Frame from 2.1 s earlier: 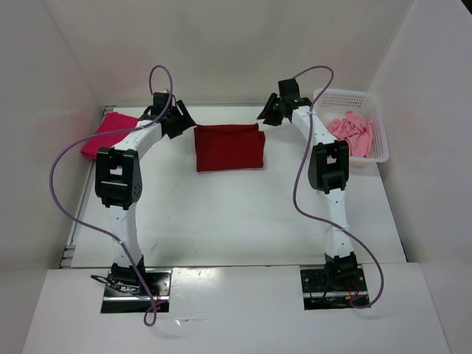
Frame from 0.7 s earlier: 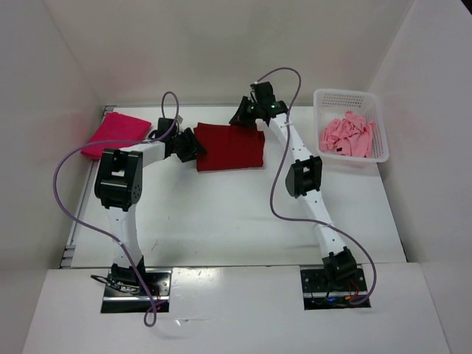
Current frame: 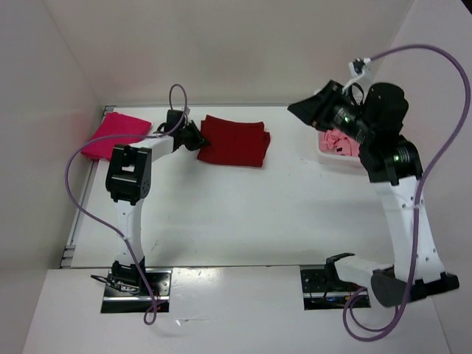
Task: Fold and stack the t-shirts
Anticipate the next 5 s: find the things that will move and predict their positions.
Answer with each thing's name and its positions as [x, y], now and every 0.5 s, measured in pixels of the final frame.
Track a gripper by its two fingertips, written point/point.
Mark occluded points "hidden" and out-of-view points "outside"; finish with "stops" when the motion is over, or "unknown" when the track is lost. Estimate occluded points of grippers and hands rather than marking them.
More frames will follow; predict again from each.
dark red t-shirt: [234, 142] [167, 113] [117, 135] stops
light pink t-shirt: [349, 136] [349, 136] [349, 136] [349, 136] [349, 136] [349, 136] [349, 136] [347, 136] [347, 132] [347, 122] [274, 124]
robot's left gripper: [209, 144]/[209, 144] [150, 106]/[150, 106] [106, 157]/[116, 141] [109, 163]/[118, 143] [191, 170]/[194, 169] [226, 173]/[229, 172] [215, 181]/[232, 182] [213, 180]/[230, 182] [210, 182]/[226, 183] [210, 171]/[225, 168] [177, 159]/[191, 147]
robot's right gripper: [287, 105]/[291, 107] [278, 154]/[282, 156] [274, 164]/[278, 166] [276, 172]/[281, 175] [285, 154]/[285, 154] [325, 117]/[331, 122] [341, 130]/[349, 138] [348, 130]/[353, 139] [346, 140]/[346, 140] [339, 90]/[339, 90] [299, 70]/[299, 70]

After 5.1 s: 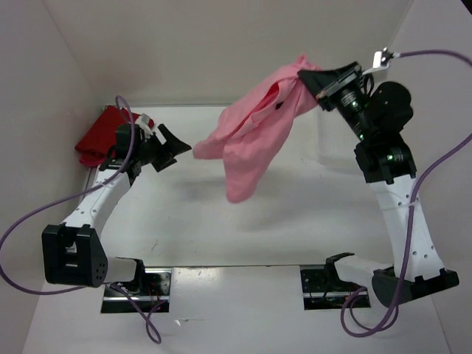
light pink t-shirt: [257, 125] [231, 205] [230, 206] [230, 206] [224, 204] [211, 190] [216, 187] [217, 186] [219, 184] [204, 171] [200, 170]
robot's left gripper: [177, 159]/[190, 147] [172, 175]/[186, 168] [186, 192]/[200, 187] [206, 201]/[224, 200] [204, 181]/[206, 181] [184, 155]/[185, 155] [177, 153]/[181, 150] [215, 181]/[222, 180] [230, 172]/[237, 171] [198, 158]/[206, 153] [196, 163]/[206, 159]
robot's right gripper: [299, 71]/[299, 71] [271, 172]/[272, 173] [229, 209]/[237, 210] [238, 214]/[249, 217] [233, 209]/[236, 209] [240, 190]/[240, 190] [284, 204]/[287, 206] [268, 198]/[275, 202] [246, 216]/[254, 219] [264, 214]/[267, 215] [219, 198]/[220, 198]

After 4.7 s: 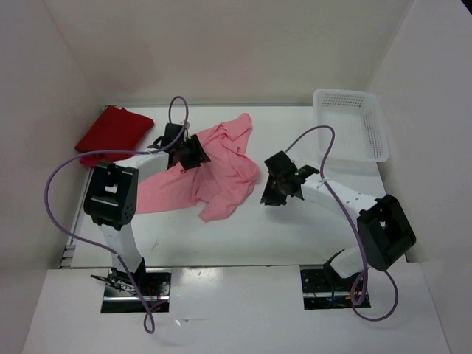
robot's left gripper: [200, 164]/[209, 160] [176, 167]/[185, 161] [170, 172]/[178, 165] [171, 182]/[179, 175] [171, 179]/[178, 172] [171, 179]/[178, 171] [171, 179]/[178, 172] [166, 178]/[171, 173] [142, 209]/[146, 202] [133, 220]/[135, 210] [132, 210]/[133, 204]
robot's right gripper: [262, 202]/[264, 203] [204, 211]/[210, 210] [197, 210]/[206, 209] [203, 213]/[203, 213] [201, 218]/[212, 215] [210, 217]/[210, 217] [260, 190]/[260, 190] [282, 218]/[285, 220] [275, 217]/[276, 217] stops

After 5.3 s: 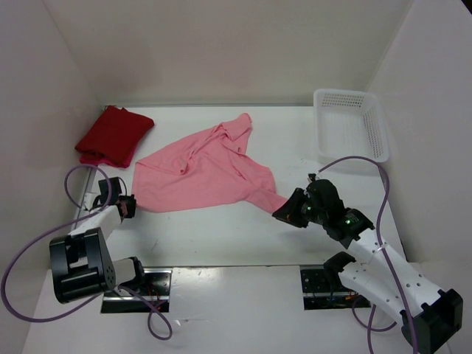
light pink t-shirt: [206, 171] [210, 171] [213, 170] [214, 170] [226, 155] [244, 135] [262, 133] [245, 107] [223, 84] [215, 119] [223, 161]
robot's left gripper: [133, 205]/[133, 205] [144, 188]/[144, 188] [160, 190]/[160, 190] [162, 190]/[162, 190] [163, 189]/[163, 189] [143, 94]/[143, 94] [114, 62]/[114, 62] [135, 97]/[135, 97] [96, 46]/[96, 46] [135, 144]/[135, 144] [139, 183]/[139, 183]
robot's right gripper: [273, 214]/[276, 216] [286, 205]/[291, 210] [289, 210]/[295, 216] [286, 214]/[290, 218] [288, 208]/[288, 208] [327, 97]/[327, 97] [361, 32]/[361, 32] [280, 58]/[280, 58] [321, 2]/[321, 2] [298, 162]/[298, 162] [297, 195]/[297, 195]

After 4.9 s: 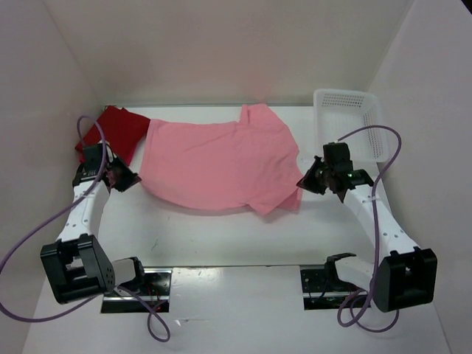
light pink t-shirt: [223, 161] [223, 161] [225, 154] [225, 152] [225, 151] [225, 151] [225, 151] [225, 151] [226, 160] [226, 173] [226, 176]
robot's left gripper: [139, 179]/[139, 179] [139, 182]/[139, 182] [144, 172]/[144, 172] [143, 162]/[143, 162] [139, 164]/[148, 155] [137, 170]/[142, 165] [144, 183]/[148, 178] [146, 179]/[146, 179] [141, 193]/[141, 193] [133, 201]/[141, 192] [145, 186]/[148, 183]
robot's right gripper: [298, 184]/[298, 184] [297, 185]/[297, 185] [291, 150]/[291, 150] [288, 140]/[288, 140] [289, 138]/[290, 139] [293, 144]/[293, 144] [298, 184]/[304, 188] [301, 183]/[301, 183] [308, 191]/[308, 191] [307, 192]/[313, 199] [282, 190]/[282, 190]

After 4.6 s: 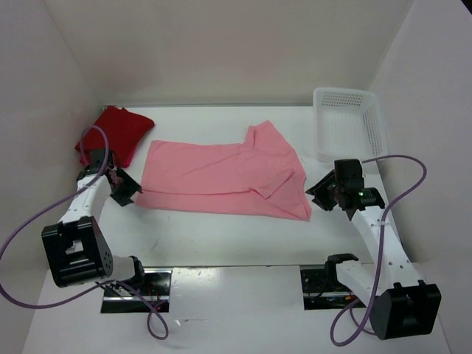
robot's left gripper: [133, 201]/[141, 192] [145, 187]/[148, 183] [146, 188]/[151, 182] [144, 190]/[149, 185] [147, 189]/[150, 186] [148, 175]/[148, 175] [145, 175]/[153, 164] [147, 189]/[155, 178] [145, 200]/[152, 189] [144, 192]/[148, 185] [192, 173]/[192, 173]
robot's right gripper: [307, 192]/[313, 199] [282, 190]/[282, 190] [268, 197]/[271, 199] [265, 197]/[269, 200] [263, 193]/[264, 193] [257, 174]/[257, 174] [262, 185]/[264, 185] [262, 191]/[266, 193] [258, 184]/[259, 184] [247, 159]/[249, 160] [265, 185]/[265, 185]

